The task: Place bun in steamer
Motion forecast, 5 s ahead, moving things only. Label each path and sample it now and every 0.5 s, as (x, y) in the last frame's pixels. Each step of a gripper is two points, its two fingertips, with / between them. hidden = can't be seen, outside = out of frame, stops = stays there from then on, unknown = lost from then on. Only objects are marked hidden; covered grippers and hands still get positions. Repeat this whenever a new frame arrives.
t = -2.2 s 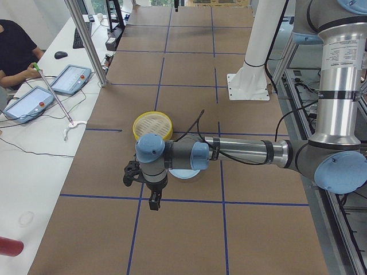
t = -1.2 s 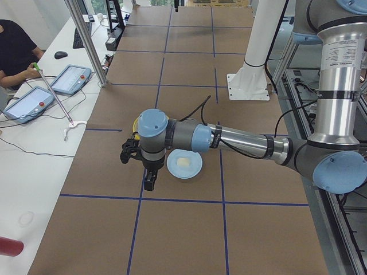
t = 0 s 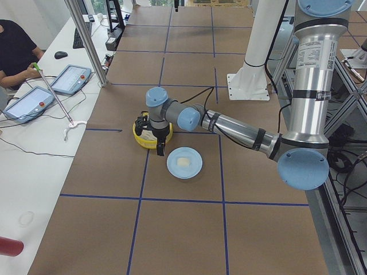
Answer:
pale cream bun: (183, 162) (183, 162) (183, 162) (183, 162) (183, 162) (183, 162) (183, 162) (183, 162) (183, 160) (183, 157) (180, 151)
left black gripper: (160, 156)/(161, 151) (166, 161)/(167, 155) (172, 166)/(173, 160) (178, 171)/(179, 164) (181, 170)/(182, 163) (184, 169)/(184, 162) (184, 168)/(185, 162) (185, 167)/(185, 162) (185, 164)/(185, 159) (185, 161)/(185, 156) (182, 155)/(182, 150)

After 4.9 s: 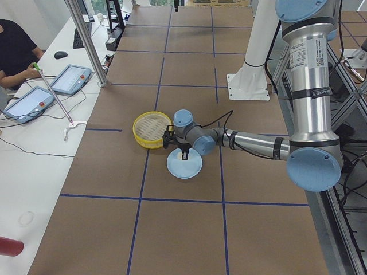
pale cream bun: (183, 155) (171, 139) (159, 122) (150, 113) (150, 119) (152, 125) (154, 128) stops
left black gripper: (185, 159)/(185, 154) (172, 142)/(172, 137) (160, 125)/(160, 120) (151, 115)/(151, 111) (151, 123)/(151, 118) (153, 128)/(154, 124) (153, 130)/(154, 125) (147, 126)/(148, 121) (140, 126)/(142, 121) (132, 152)/(135, 146) (141, 171)/(143, 165)

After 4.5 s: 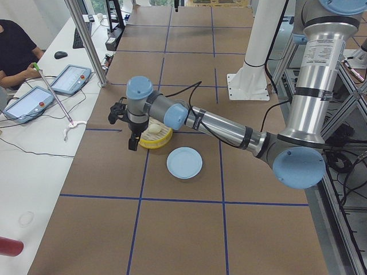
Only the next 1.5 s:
left black gripper: (132, 151)/(134, 144) (140, 170)/(142, 164) (148, 189)/(150, 183) (157, 208)/(158, 202)

